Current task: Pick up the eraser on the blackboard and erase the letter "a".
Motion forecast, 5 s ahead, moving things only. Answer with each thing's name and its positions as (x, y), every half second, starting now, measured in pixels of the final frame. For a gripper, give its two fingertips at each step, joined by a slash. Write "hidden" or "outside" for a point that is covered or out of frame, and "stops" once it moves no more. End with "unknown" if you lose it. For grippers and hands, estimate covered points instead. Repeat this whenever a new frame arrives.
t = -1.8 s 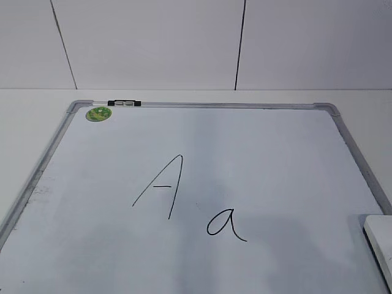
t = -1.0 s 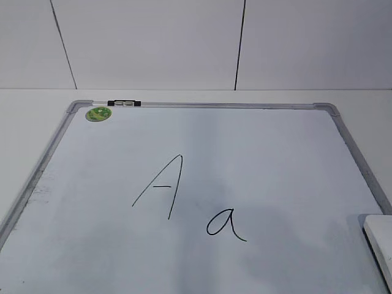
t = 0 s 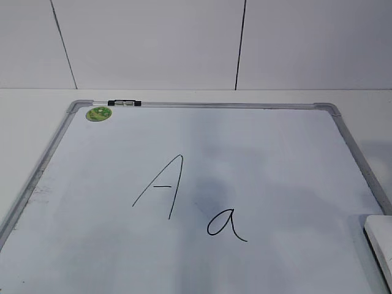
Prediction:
right gripper: outside outside outside outside outside outside (389, 273)/(391, 265) (383, 273)/(391, 265) (380, 275)/(391, 268) stops

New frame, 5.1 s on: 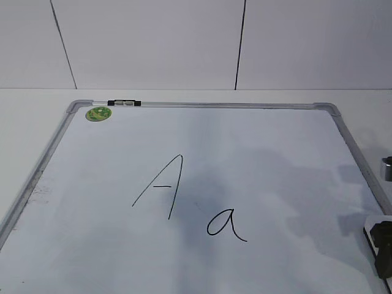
white eraser: (391, 255) (391, 255) (391, 255) (391, 251) (391, 243) (391, 230) (391, 219) (391, 222) (391, 223) (391, 221) (384, 211)
right gripper: (381, 278)/(391, 271) (381, 278)/(391, 271) (381, 278)/(391, 270) (380, 273)/(391, 266) (378, 263)/(391, 255) (384, 250)/(391, 241) (391, 241)/(391, 231) (385, 249)/(391, 237) (383, 251)/(391, 238) (386, 250)/(391, 238) (372, 238)/(391, 226)

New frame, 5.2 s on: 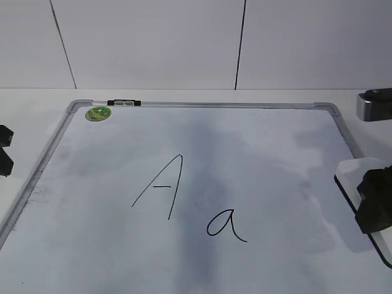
white eraser: (380, 208) (379, 207) (379, 207) (379, 207) (378, 206) (378, 205) (378, 205) (377, 204) (344, 198) (311, 191) (285, 190)
left gripper: (7, 176)/(0, 177) (24, 162)/(7, 164) (25, 174)/(8, 176) (29, 183)/(12, 185) (30, 183)/(14, 185) (32, 184)/(15, 186) (32, 184)/(18, 186) (32, 184)/(24, 185) stops
right gripper: (365, 233)/(391, 221) (363, 233)/(391, 221) (363, 233)/(391, 221) (363, 233)/(391, 220) (362, 232)/(391, 220) (361, 230)/(391, 218) (361, 230)/(391, 218) (360, 230)/(391, 217) (326, 219)/(363, 203) (293, 207)/(335, 189) (268, 205)/(311, 185)

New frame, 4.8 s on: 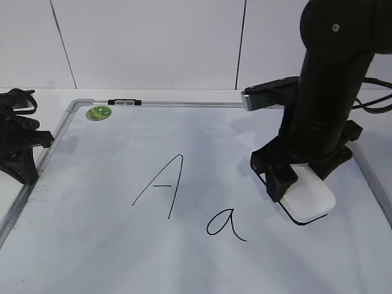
white eraser: (294, 187) (276, 192) (261, 197) (258, 201) (249, 209) (235, 219) (222, 229) (216, 233) (221, 231) (239, 218) (253, 181)
right gripper: (275, 202)/(320, 182) (260, 209)/(302, 188) (247, 215)/(286, 193) (245, 219)/(283, 198) (236, 228)/(274, 205) (223, 240)/(261, 213) (211, 252)/(248, 222) (206, 257)/(243, 225) (209, 255)/(247, 224) (226, 239)/(264, 214) (239, 201)/(278, 177)

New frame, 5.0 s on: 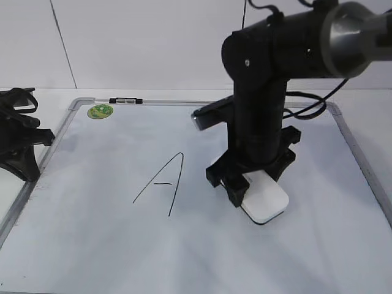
white eraser: (251, 187) (286, 117) (326, 73) (369, 81) (372, 111) (358, 142) (354, 155) (354, 156) (352, 157) (353, 160) (354, 164)
right gripper: (237, 206)/(275, 182) (268, 138)/(314, 116) (303, 93)/(357, 76) (348, 95)/(387, 86) (350, 122)/(391, 118) (337, 150)/(383, 146) (334, 162)/(380, 157) (332, 163)/(379, 159) (330, 163)/(377, 160) (332, 167)/(378, 165) (334, 171)/(379, 169)

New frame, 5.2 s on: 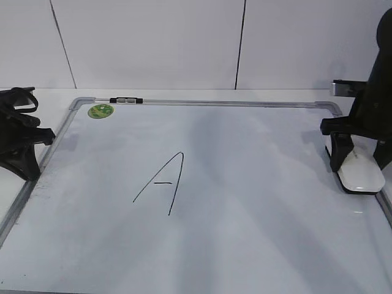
left gripper: (34, 180)/(27, 181) (35, 179)/(28, 179) (36, 178)/(29, 179) (36, 178)/(28, 179) (36, 178)/(28, 179) (36, 178)/(29, 178) (36, 178)/(29, 178) (36, 178)/(27, 179) (25, 154)/(17, 155) (6, 104)/(4, 105) outside
right gripper: (334, 172)/(380, 170) (335, 174)/(381, 171) (335, 175)/(381, 173) (335, 175)/(380, 173) (335, 170)/(377, 169) (335, 152)/(376, 155) (340, 124)/(382, 129) (343, 100)/(386, 107) (351, 79)/(387, 86) (369, 47)/(391, 55) outside

